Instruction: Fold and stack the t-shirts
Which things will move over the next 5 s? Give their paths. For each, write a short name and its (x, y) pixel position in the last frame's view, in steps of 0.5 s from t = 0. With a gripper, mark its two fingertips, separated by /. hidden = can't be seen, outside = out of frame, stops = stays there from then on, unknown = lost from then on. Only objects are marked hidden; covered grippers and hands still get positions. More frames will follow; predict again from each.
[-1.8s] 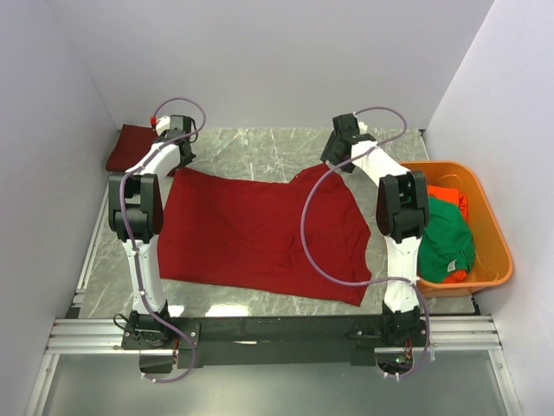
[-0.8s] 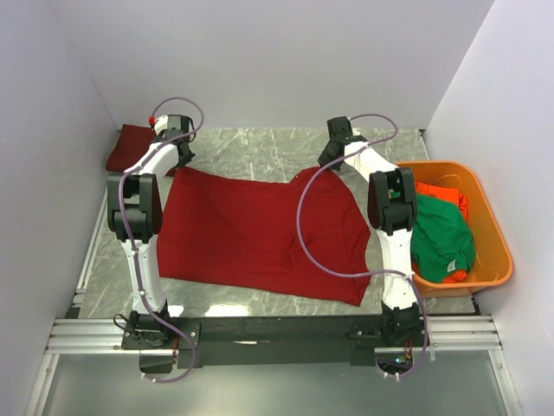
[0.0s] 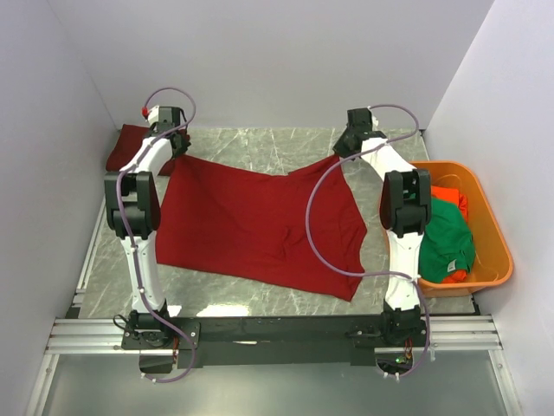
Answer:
red t-shirt: (261, 225) (262, 212) (260, 213) (259, 219) (258, 224) (257, 228) stops
robot's left gripper: (180, 152)/(180, 152) (180, 150)/(180, 150) (179, 157)/(179, 157) (168, 160)/(168, 160) (163, 169)/(163, 169) (159, 184)/(159, 184) (160, 197)/(160, 197) (162, 207)/(162, 207) (161, 208)/(161, 208) (156, 206)/(156, 206) (153, 208)/(158, 197)
robot's right gripper: (337, 153)/(337, 153) (345, 131)/(345, 131) (349, 148)/(349, 148) (350, 168)/(350, 168) (350, 190)/(350, 190) (352, 203)/(352, 203) (352, 216)/(352, 216) (350, 227)/(350, 227) (349, 230)/(349, 230) (349, 229)/(349, 229) (341, 229)/(354, 237)

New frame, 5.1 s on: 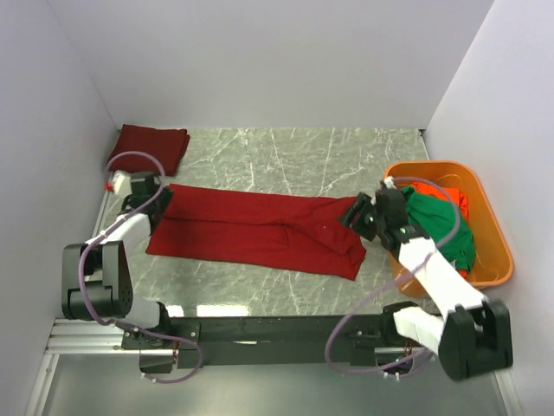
robot's left gripper: (163, 201)/(168, 191) (208, 200)/(215, 193) (211, 203)/(218, 196) stops
robot's right gripper: (337, 219)/(350, 227) (307, 210)/(321, 214) (306, 212)/(311, 213) (302, 215)/(302, 215) (301, 206)/(309, 208) (303, 210)/(310, 212) (304, 212)/(304, 212) (302, 207)/(302, 207) (288, 224)/(288, 224) (280, 231)/(288, 231) (304, 218)/(313, 220)

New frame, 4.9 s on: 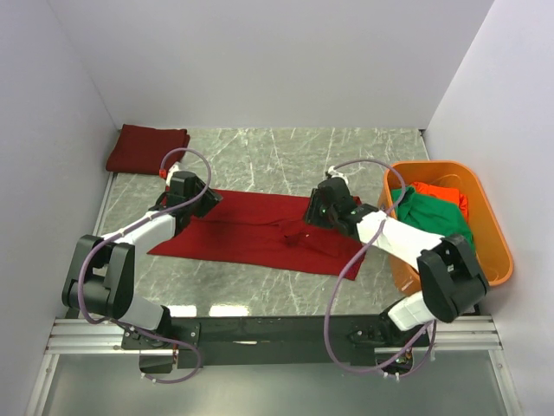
red t-shirt: (257, 230) (257, 230) (257, 230) (258, 230) (259, 231) (259, 231) (259, 231) (258, 227) (253, 239) (261, 247) (262, 246)
robot's left gripper: (214, 204)/(221, 197) (214, 204)/(221, 198) (215, 205)/(222, 198) (214, 205)/(221, 198) (208, 220)/(214, 214) (205, 229)/(210, 224) (208, 227)/(211, 225) (219, 239)/(220, 238) (243, 266)/(244, 265) (286, 268)/(288, 267) (278, 234)/(283, 232)
robot's right gripper: (303, 218)/(312, 220) (302, 233)/(309, 233) (303, 250)/(309, 251) (305, 244)/(311, 245) (305, 255)/(311, 256) (308, 255)/(314, 256) (317, 237)/(328, 241) (310, 224)/(324, 230) (302, 201)/(315, 203) (287, 183)/(298, 182) (277, 174)/(294, 171)

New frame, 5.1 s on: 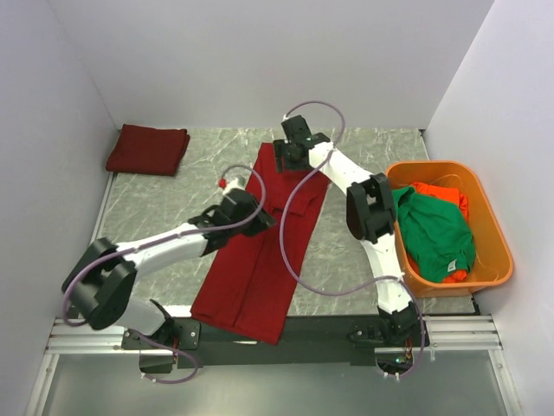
red t-shirt: (262, 245) (262, 245) (262, 245) (266, 237) (267, 235) (267, 235) (267, 235) (267, 235) (267, 235) (267, 235) (273, 233)
robot's left gripper: (270, 224)/(275, 222) (244, 223)/(249, 220) (241, 225)/(246, 222) (239, 222)/(244, 219) (238, 220)/(244, 217) (220, 237)/(226, 233) (210, 262)/(216, 257) (220, 274)/(226, 269) (218, 280)/(224, 275) stops
robot's right gripper: (280, 171)/(298, 169) (301, 190)/(318, 192) (303, 193)/(319, 195) (295, 174)/(311, 175) (289, 160)/(306, 160) (304, 164)/(322, 168) (289, 244)/(307, 246) (292, 293)/(308, 293) (286, 324)/(300, 325) (286, 324)/(295, 328) (298, 318)/(298, 318)

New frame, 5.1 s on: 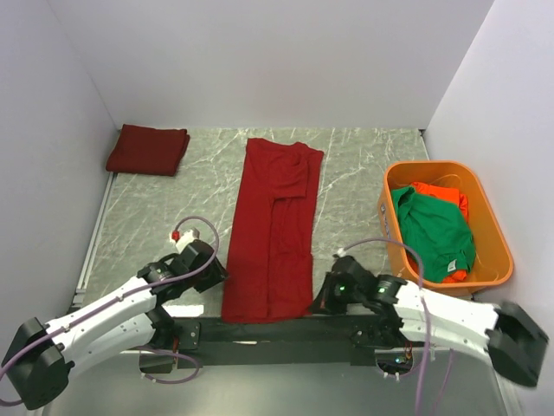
red t-shirt: (274, 232) (278, 232) (278, 233) (277, 233) (279, 217) (280, 205) (280, 200) stops
robot's left gripper: (217, 280)/(227, 274) (224, 301)/(233, 297) (232, 315)/(239, 312) (236, 308)/(236, 308) (251, 251)/(251, 251) (252, 218)/(252, 218) (251, 204)/(251, 204) (249, 203)/(249, 203) (248, 200)/(248, 200) (238, 191)/(244, 185) (269, 197)/(269, 197)
robot's right gripper: (309, 311)/(309, 311) (319, 315)/(319, 315) (315, 317)/(315, 317) (310, 321)/(310, 321) (300, 257)/(300, 257) (306, 222)/(306, 222) (310, 207)/(310, 207) (312, 209)/(312, 209) (315, 208)/(315, 208) (308, 196)/(321, 203) (284, 199)/(287, 200)

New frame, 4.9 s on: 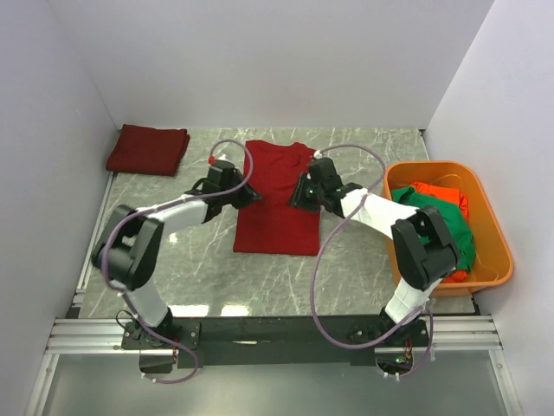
red t-shirt: (280, 198) (280, 198) (280, 198) (280, 198) (280, 198) (280, 198) (280, 198) (280, 198) (280, 209) (280, 225) (279, 212)
robot's left gripper: (260, 196)/(260, 196) (272, 197)/(272, 197) (265, 193)/(265, 193) (255, 189)/(255, 189) (243, 233)/(243, 233) (233, 239)/(238, 235) (231, 249)/(237, 244) (237, 248)/(242, 244) (241, 258)/(241, 258) (240, 276)/(240, 276) (240, 236)/(240, 236)
robot's right gripper: (289, 204)/(294, 206) (285, 202)/(286, 202) (290, 194)/(292, 195) (304, 204)/(306, 205) (313, 233)/(315, 233) (318, 243)/(323, 245) (319, 249)/(323, 252) (316, 250)/(319, 252) (321, 259)/(321, 259) (327, 279)/(327, 279) (330, 238)/(330, 238)

